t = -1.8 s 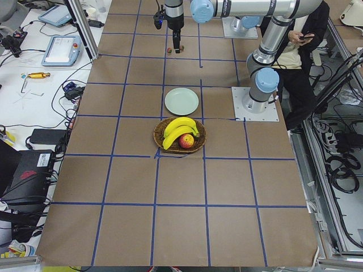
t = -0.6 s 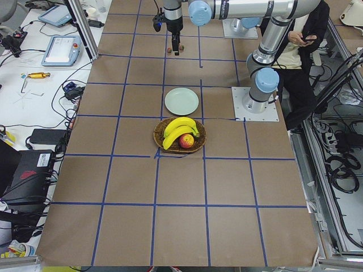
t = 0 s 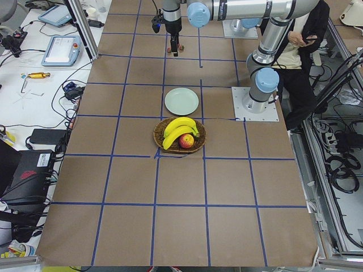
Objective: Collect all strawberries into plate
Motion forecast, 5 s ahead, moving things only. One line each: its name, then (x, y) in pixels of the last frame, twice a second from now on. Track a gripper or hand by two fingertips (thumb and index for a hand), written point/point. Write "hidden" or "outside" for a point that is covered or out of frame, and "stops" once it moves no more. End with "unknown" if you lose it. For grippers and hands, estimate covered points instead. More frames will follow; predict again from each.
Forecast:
human hand (person's right) on the left: (302, 37)/(305, 45) (303, 38)/(304, 45) (303, 38)/(304, 46) (304, 38)/(304, 46) (303, 37)/(304, 45) (303, 37)/(304, 43) (302, 36)/(305, 42) (302, 36)/(305, 42) (302, 35)/(305, 42) (303, 34)/(305, 40) (303, 31)/(306, 37)
robot's left gripper: (176, 57)/(177, 45) (176, 57)/(177, 46) (176, 57)/(177, 46) (176, 58)/(177, 46) (176, 61)/(177, 49) (175, 63)/(176, 52) (175, 64)/(176, 53) stops
robot's right gripper: outside outside outside (175, 2)/outside (169, 16)/(170, 8) (166, 32)/(168, 24) (166, 43)/(168, 35) (168, 49)/(170, 41) (170, 52)/(172, 44) (171, 53)/(172, 47) (169, 51)/(170, 48)

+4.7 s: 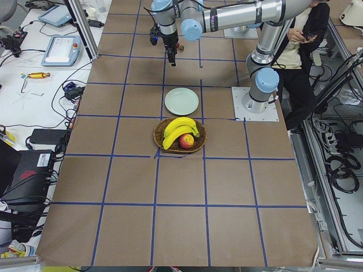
human hand (person's right) on the left: (303, 33)/(306, 39) (303, 30)/(306, 36) (303, 27)/(306, 32) (304, 26)/(306, 31) (304, 26)/(306, 31) (304, 26)/(306, 31) (303, 26)/(306, 31) (304, 27)/(307, 33) (304, 28)/(307, 34) (304, 30)/(307, 36) (303, 32)/(307, 38)
human hand (person's left) on the right: (308, 37)/(303, 42) (309, 34)/(303, 39) (310, 30)/(303, 36) (310, 29)/(303, 35) (310, 29)/(303, 35) (310, 29)/(303, 35) (310, 30)/(303, 35) (309, 30)/(304, 36) stops
robot's right gripper: (171, 52)/(171, 49) (167, 49)/(168, 46) (171, 54)/(171, 51) (177, 62)/(176, 59) (179, 65)/(178, 61) (176, 60)/(175, 51) (172, 43)/(171, 34) (174, 41)/(175, 33) (179, 46)/(181, 37) (178, 47)/(180, 39) (178, 46)/(179, 42)

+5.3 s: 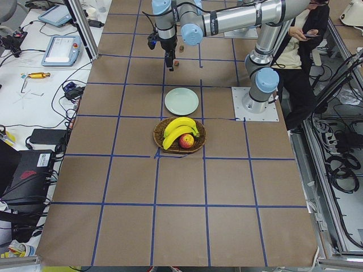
robot's right gripper: (175, 43)/(176, 40) (167, 37)/(168, 34) (168, 48)/(168, 46) (171, 61)/(171, 59) (173, 67)/(173, 64) (175, 69)/(175, 66) (175, 67)/(175, 60) (173, 51)/(172, 43) (174, 42)/(173, 34) (181, 45)/(180, 36) (183, 49)/(181, 41)

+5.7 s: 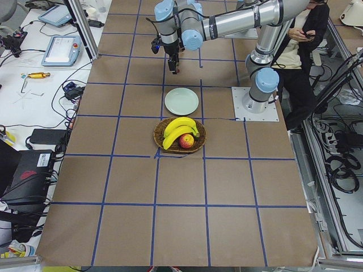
red strawberry: (181, 48) hidden hidden hidden hidden hidden hidden hidden hidden (164, 65) (164, 65)
human hand (person's right) on the left: (303, 32)/(307, 39) (303, 33)/(307, 39) (302, 33)/(307, 40) (303, 34)/(307, 41) (304, 36)/(306, 42) (304, 37)/(306, 44) (305, 40)/(306, 47) (313, 50)/(314, 58) (321, 60)/(322, 69) (327, 68)/(327, 79) (330, 73)/(329, 84)
robot's left gripper: (175, 74)/(177, 63) (175, 74)/(177, 63) (175, 74)/(177, 63) (175, 75)/(177, 64) (175, 75)/(177, 64) (176, 75)/(177, 64) (176, 75)/(177, 64) (175, 75)/(177, 64) (173, 72)/(175, 62) (170, 71)/(171, 60) (168, 68)/(168, 57)
robot's right gripper: (184, 50)/(183, 45) (182, 48)/(182, 46) (173, 43)/(172, 40) (171, 53)/(171, 50) (173, 63)/(172, 60) (175, 66)/(174, 63) (175, 67)/(174, 63) (174, 64)/(171, 57) (171, 50)/(168, 43) (169, 28)/(167, 20) (171, 9)/(169, 1)

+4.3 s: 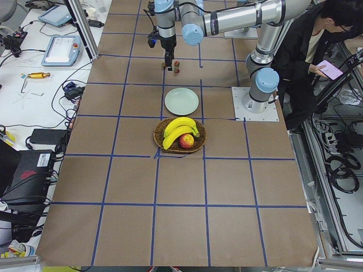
red strawberry: (177, 70) (177, 70) (177, 70) (177, 70) (177, 70) (177, 70) (177, 70) (176, 69) (175, 71) (175, 89) (174, 95)
human hand (person's right) on the left: (326, 66)/(327, 76) (329, 71)/(328, 82) (331, 77)/(330, 88) (335, 80)/(333, 91) (337, 79)/(334, 91) (334, 77)/(331, 88) (332, 74)/(328, 86) (328, 70)/(325, 81) (323, 63)/(321, 73) (318, 52)/(316, 61) (314, 46)/(313, 53)
human hand (person's left) on the right: outside outside outside outside (352, 41)/(347, 49) outside outside outside outside (332, 35)/(340, 36) (325, 35)/(331, 37)
robot's left gripper: (171, 71)/(172, 61) (168, 70)/(169, 59) (168, 66)/(169, 55) (170, 65)/(170, 54) (173, 69)/(172, 58) (175, 74)/(174, 63) (177, 74)/(176, 67) (177, 73)/(177, 69) (174, 72)/(175, 68) (175, 90)/(176, 87) (181, 101)/(182, 98)
robot's right gripper: (169, 36)/(167, 28) (170, 15)/(168, 6) (173, 2)/outside outside stops

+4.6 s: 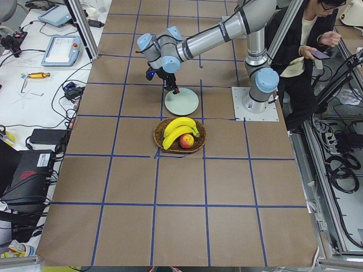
red strawberry: (175, 92) (174, 96) (172, 100) (170, 105) stops
red strawberry: hidden hidden hidden hidden hidden (164, 65) (164, 65) (165, 65) (165, 64) (166, 65) (172, 79)
human hand (person's right) on the left: (316, 50)/(315, 58) (313, 45)/(313, 52) (309, 40)/(311, 46) (305, 35)/(309, 40) stops
human hand (person's left) on the right: (332, 35)/(340, 36) (324, 35)/(329, 38) (315, 34)/(318, 39) (307, 34)/(307, 40) stops
robot's left gripper: (176, 94)/(177, 90) (181, 102)/(182, 98) (178, 104)/(180, 96) (168, 91)/(170, 80) (161, 76)/(161, 64) (161, 68)/(159, 56) (164, 68)/(162, 56) (166, 68)/(164, 60) (166, 67)/(165, 63) (168, 67)/(167, 64) (175, 83)/(175, 80)

